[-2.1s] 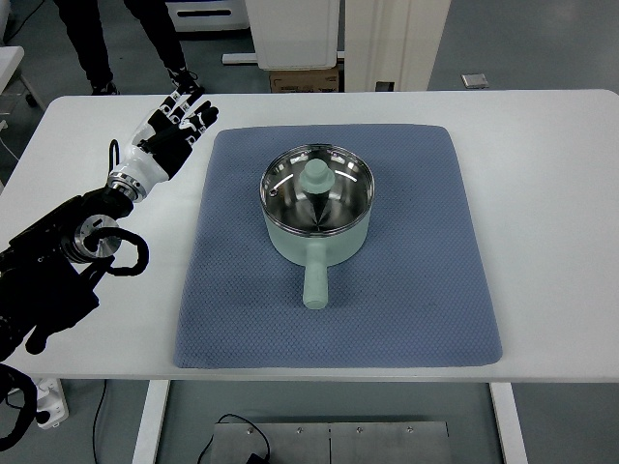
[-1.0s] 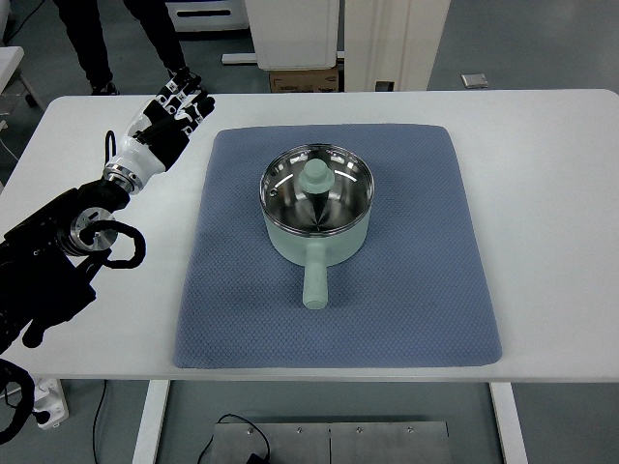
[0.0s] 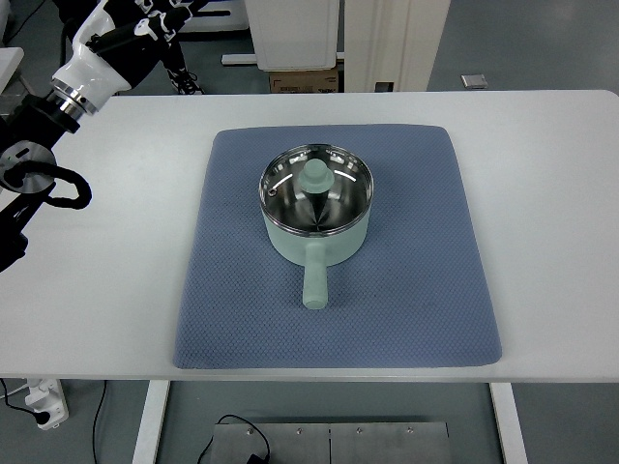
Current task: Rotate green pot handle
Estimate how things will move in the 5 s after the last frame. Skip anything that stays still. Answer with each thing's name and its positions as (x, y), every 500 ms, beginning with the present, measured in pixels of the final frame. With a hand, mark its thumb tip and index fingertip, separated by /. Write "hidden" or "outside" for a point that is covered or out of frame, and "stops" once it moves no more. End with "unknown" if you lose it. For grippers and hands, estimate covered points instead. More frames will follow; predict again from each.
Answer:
black and white robot hand: (203, 2)/(166, 0) (292, 70)/(305, 0) (352, 160)/(422, 25) (359, 248)/(468, 127) (339, 294)/(446, 212) (326, 314)/(431, 258) (317, 325)/(423, 285) (273, 339)/(378, 311) (260, 343)/(365, 321) (233, 334)/(336, 313) (208, 315)/(309, 295)

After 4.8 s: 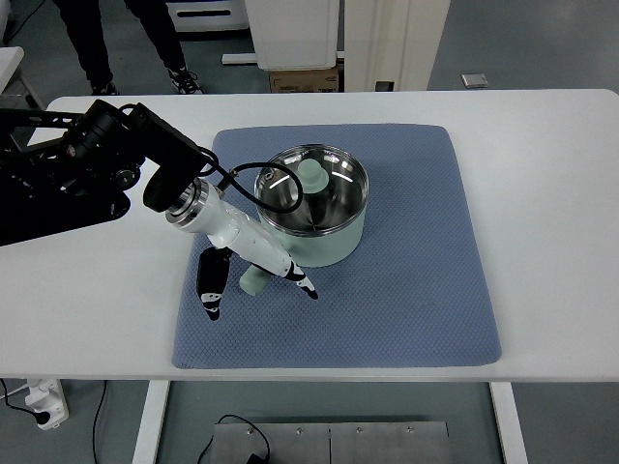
green pot with lid: (307, 211) (301, 209) (296, 206) (293, 203) (292, 200) stops
black and white robot hand: (215, 319)/(317, 298) (196, 308)/(296, 289) (170, 299)/(268, 282) (162, 282)/(255, 263) (157, 267)/(246, 249) (170, 272)/(261, 250) (244, 324)/(347, 286) (320, 201)/(381, 120) (294, 39)/(298, 2) (221, 22)/(197, 0) (212, 60)/(183, 26)

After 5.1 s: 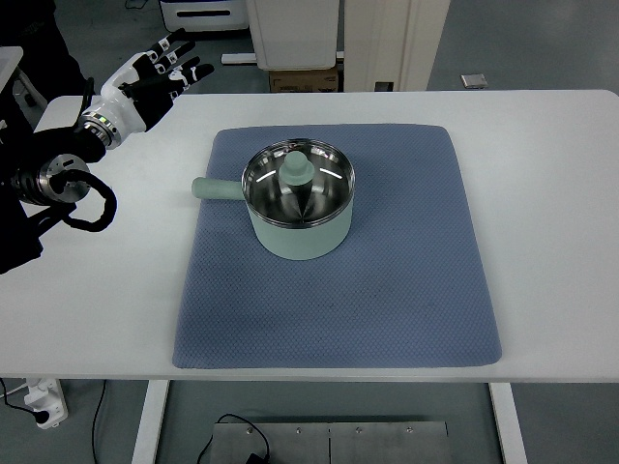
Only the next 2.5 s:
black and white robot hand: (213, 68)/(184, 31) (179, 88)/(149, 62) (164, 95)/(133, 76) (194, 105)/(164, 86) (216, 111)/(186, 90) (215, 109)/(185, 88)

